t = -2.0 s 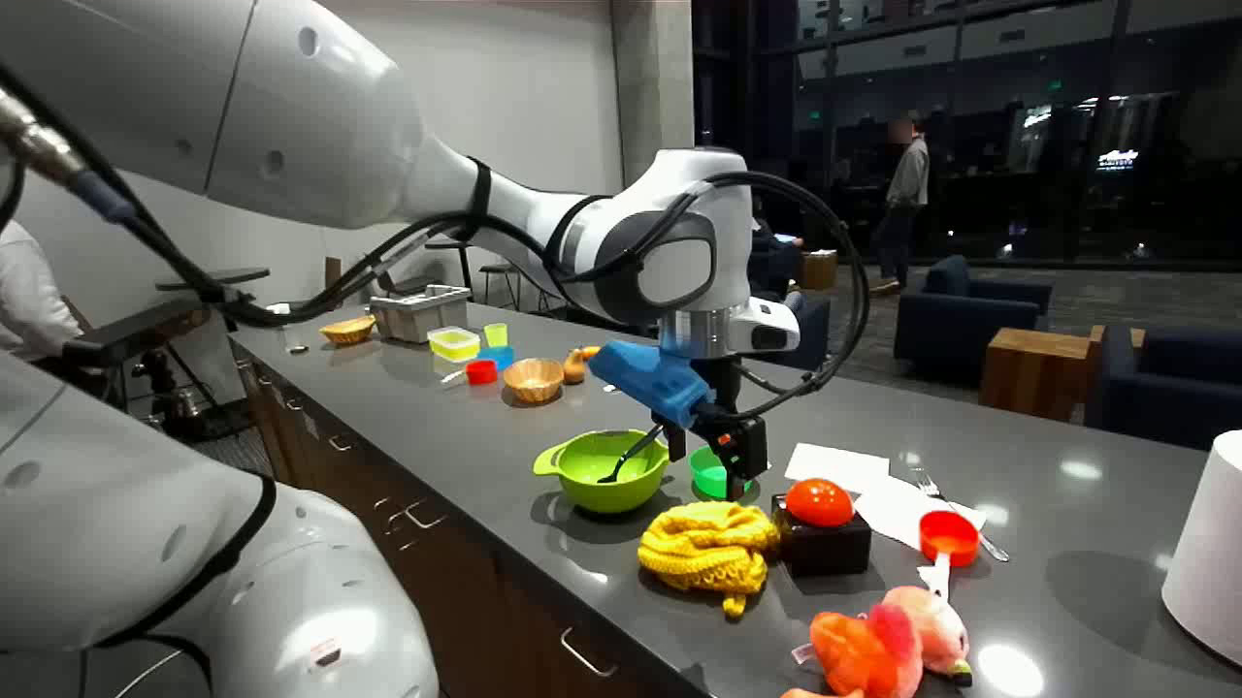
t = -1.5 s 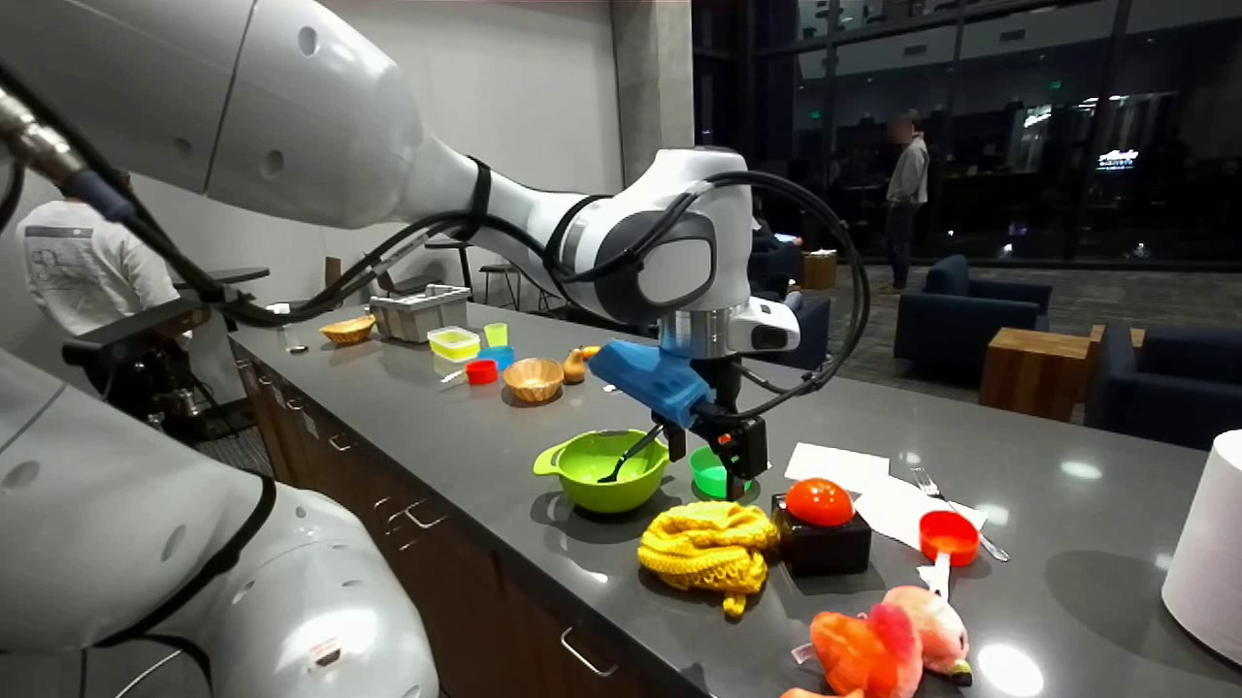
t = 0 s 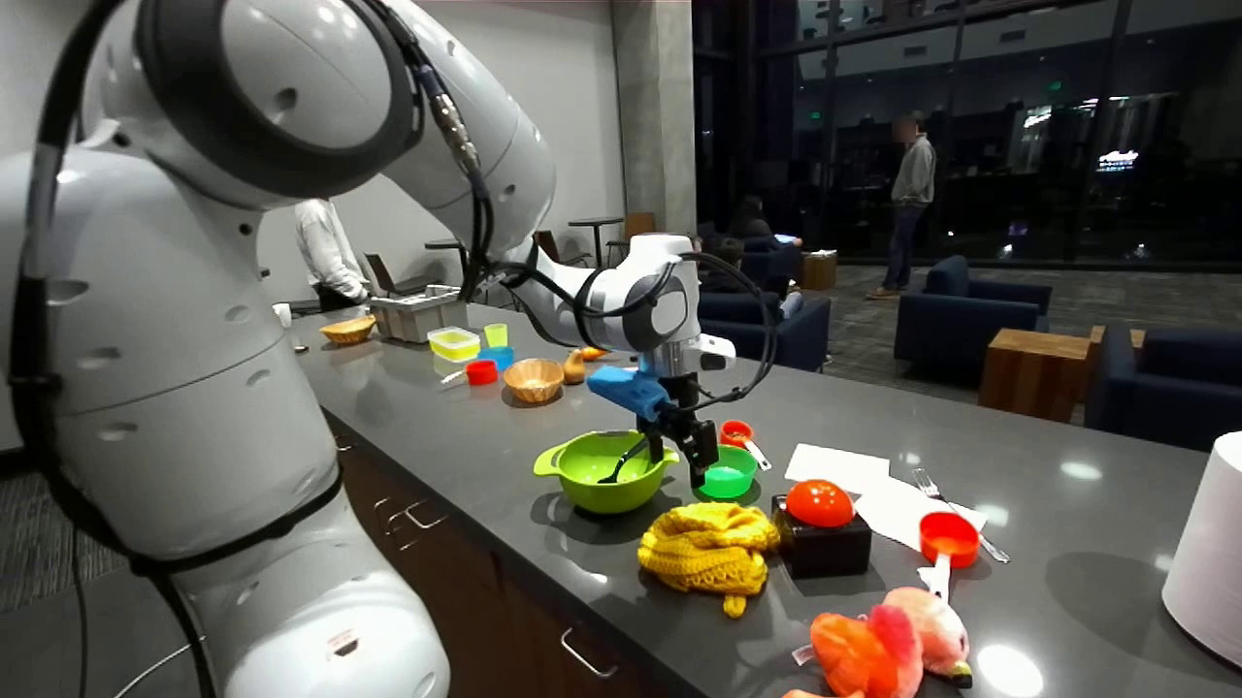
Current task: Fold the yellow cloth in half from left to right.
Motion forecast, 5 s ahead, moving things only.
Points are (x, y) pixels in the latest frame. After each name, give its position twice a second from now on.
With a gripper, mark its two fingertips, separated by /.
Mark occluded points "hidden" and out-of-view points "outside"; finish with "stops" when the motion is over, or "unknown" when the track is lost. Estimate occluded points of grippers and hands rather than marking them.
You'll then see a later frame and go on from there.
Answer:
yellow knitted cloth: (708, 549) (708, 549) (708, 549) (708, 549) (708, 549) (707, 545) (702, 532) (690, 497) (685, 452) (684, 429) (673, 428)
gripper: (697, 485)/(659, 462) (705, 501)/(668, 478) (708, 517)/(671, 493) (710, 525)/(673, 501) (701, 525)/(685, 515) (696, 509)/(693, 508) (686, 487)/(683, 486) (671, 440)/(669, 439) (668, 389)/(665, 389) (672, 364)/(669, 364) (665, 360)/(663, 360)

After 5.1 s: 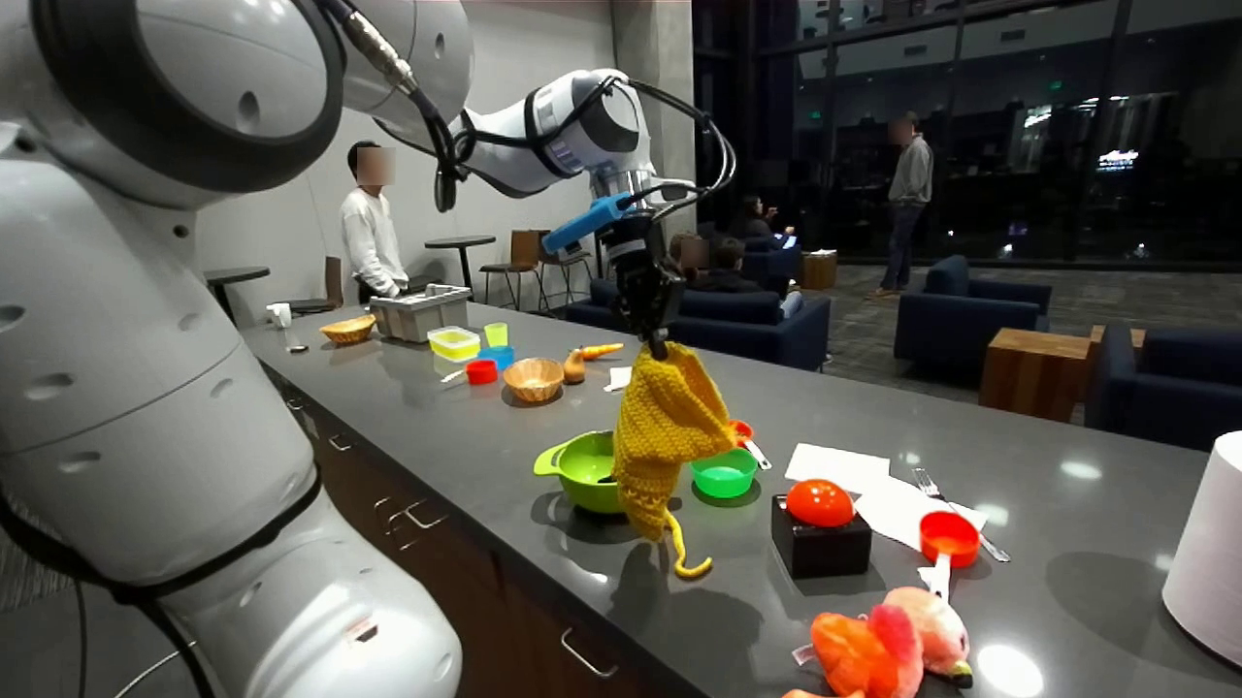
yellow knitted cloth: (670, 429) (637, 463) (603, 498) (606, 526) (631, 547) (667, 566) (690, 571) (698, 584) (701, 601) stops
gripper: (660, 360)/(657, 361) (626, 393)/(623, 393) (600, 434)/(599, 432) (609, 473)/(607, 471) (640, 494)/(639, 491) (692, 515)/(691, 513) (733, 518)/(731, 515) (755, 513)/(745, 494) (765, 507)/(740, 468) (660, 479)/(632, 447) (625, 500)/(596, 470)

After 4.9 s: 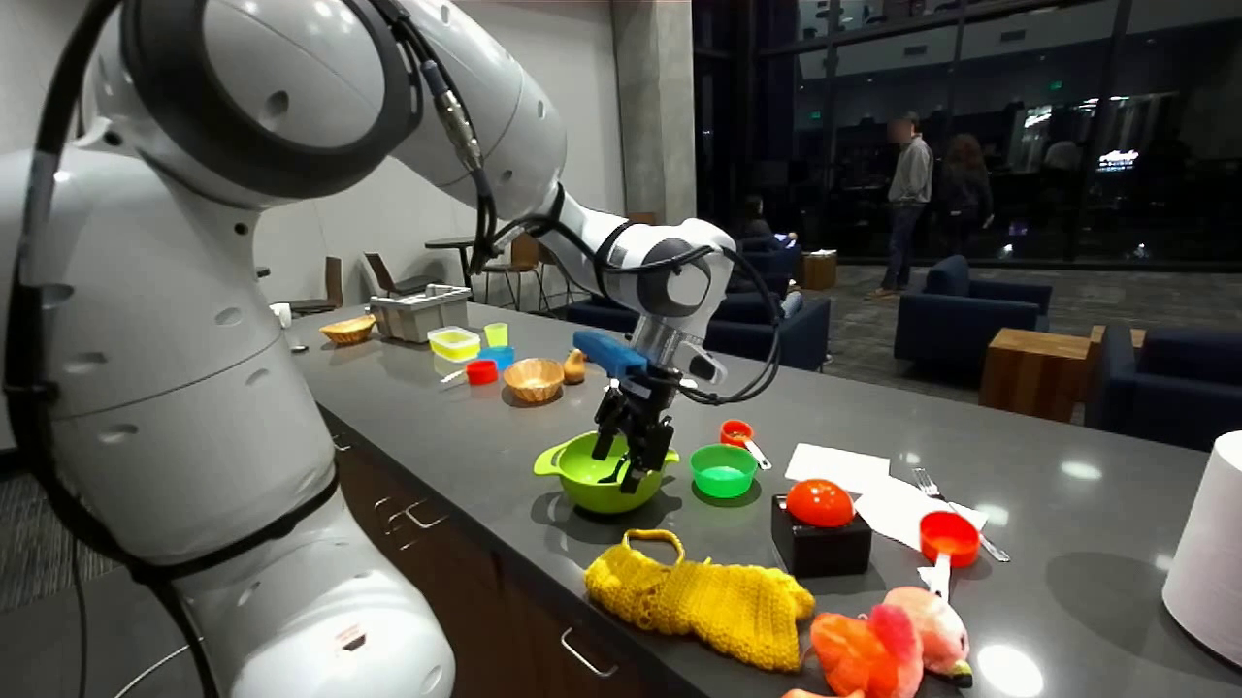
gripper: (626, 491)/(599, 460) (630, 519)/(594, 494) (631, 539)/(592, 516) (629, 567)/(589, 542) (629, 590)/(589, 563) (625, 594)/(594, 573) (618, 573)/(611, 569) (626, 534)/(621, 532) (650, 509)/(645, 506) (668, 528)/(663, 523) (673, 577)/(668, 571)

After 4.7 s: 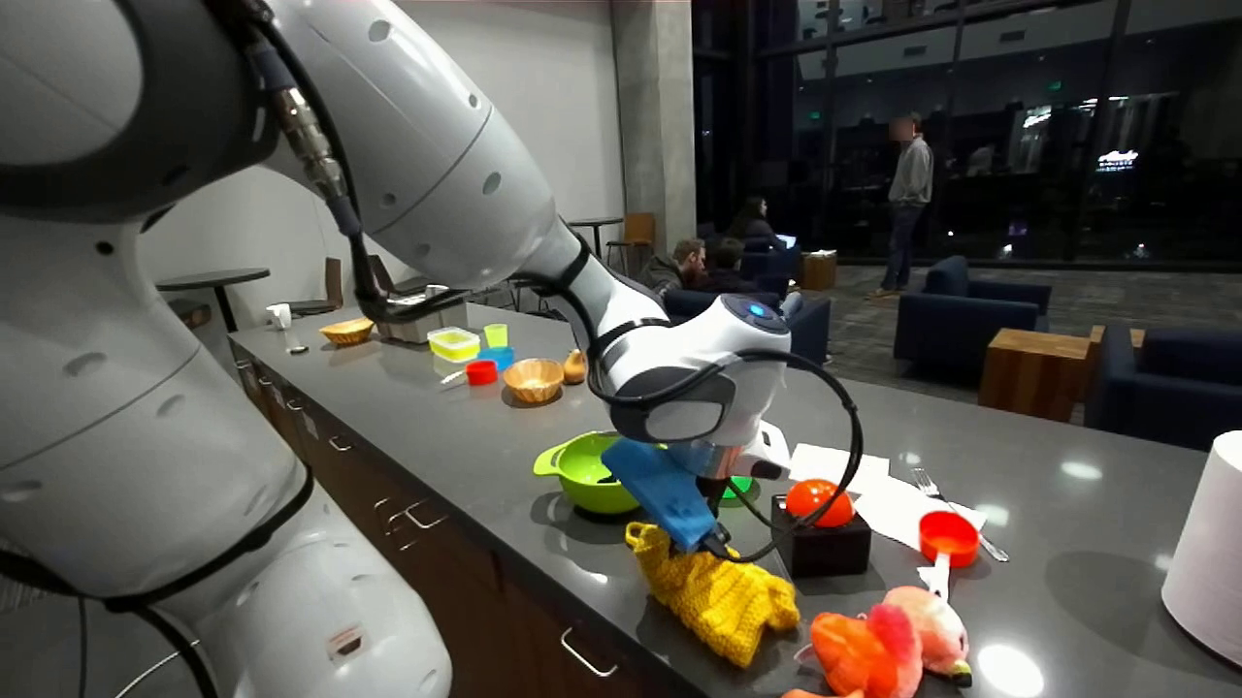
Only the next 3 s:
gripper: (670, 551)/(665, 546) (677, 598)/(671, 592) (682, 630)/(676, 623) (698, 638)/(670, 610) (733, 595)/(675, 562) (732, 524)/(675, 504) (709, 449)/(657, 438)

